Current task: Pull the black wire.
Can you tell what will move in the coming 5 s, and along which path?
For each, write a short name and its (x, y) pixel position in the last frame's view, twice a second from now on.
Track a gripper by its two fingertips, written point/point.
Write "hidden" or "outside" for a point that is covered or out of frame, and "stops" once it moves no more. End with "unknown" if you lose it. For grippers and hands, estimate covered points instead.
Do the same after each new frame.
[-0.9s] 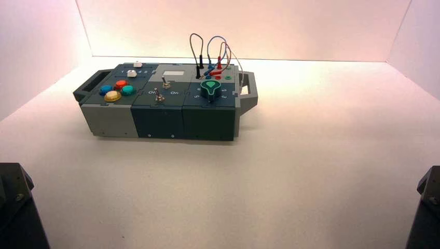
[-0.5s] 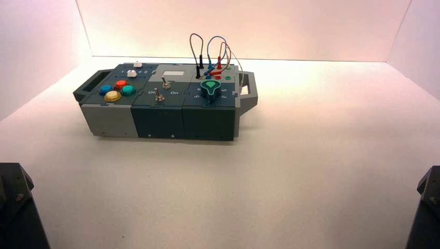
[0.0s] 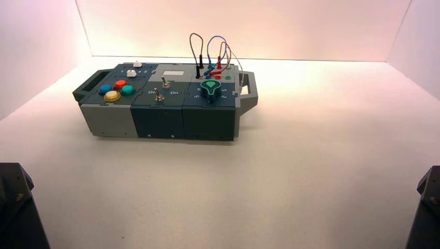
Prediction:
robot's left gripper: outside outside (102, 3)/(113, 7) (111, 3)/(120, 6) (121, 10)/(131, 12) (120, 19)/(129, 21) (120, 23)/(130, 24) stops
robot's right gripper: outside outside outside outside (234, 10)/(256, 1) (204, 40)/(226, 27) (190, 58)/(212, 45) (187, 67)/(207, 55) (188, 70)/(205, 59) (195, 66)/(199, 63) (196, 63)/(197, 63)

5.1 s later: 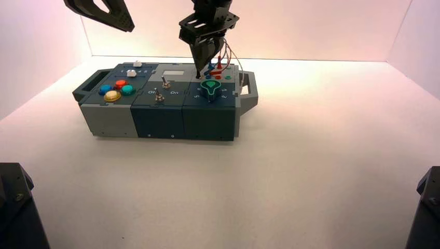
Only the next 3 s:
robot's left gripper: (120, 23)/(129, 25) (120, 23)/(129, 25) (120, 23)/(129, 25) (120, 23)/(129, 24) (118, 19)/(128, 21) (107, 19)/(118, 22) (108, 24)/(119, 27)
robot's right gripper: (196, 63)/(197, 63) (196, 59)/(196, 59) (197, 52)/(197, 52) (184, 46)/(207, 39) (195, 43)/(221, 34) (216, 29)/(244, 18) (232, 29)/(259, 19)

